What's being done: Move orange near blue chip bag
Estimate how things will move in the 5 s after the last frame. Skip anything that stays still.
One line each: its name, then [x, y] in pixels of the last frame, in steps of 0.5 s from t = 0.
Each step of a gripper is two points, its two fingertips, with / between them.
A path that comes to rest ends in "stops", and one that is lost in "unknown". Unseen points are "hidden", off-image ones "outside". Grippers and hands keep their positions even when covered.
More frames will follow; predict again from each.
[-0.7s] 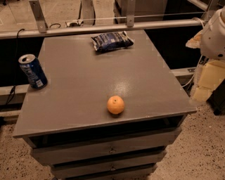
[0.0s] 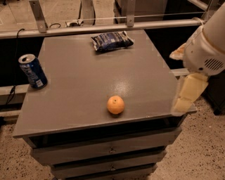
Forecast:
orange: [116, 105] [116, 105] [116, 105] [116, 102] [115, 94] [118, 83] [119, 81] [116, 64] [114, 54] [114, 47] [114, 43]
robot gripper: [177, 113]/[171, 56] [152, 119]/[148, 65] [127, 125]/[126, 74] [117, 116]/[118, 82] [112, 104]/[114, 88] [116, 93]/[116, 76] [117, 91]/[117, 74] [114, 74]/[115, 59] [112, 63]/[113, 49] [111, 55]/[113, 42] [112, 51]/[114, 38]

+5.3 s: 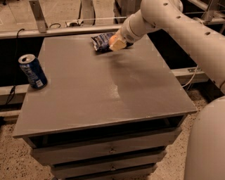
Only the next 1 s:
orange: [115, 41] [114, 49] [112, 49]
robot gripper: [112, 49]/[115, 36] [111, 52]/[117, 30] [110, 57]/[121, 24]

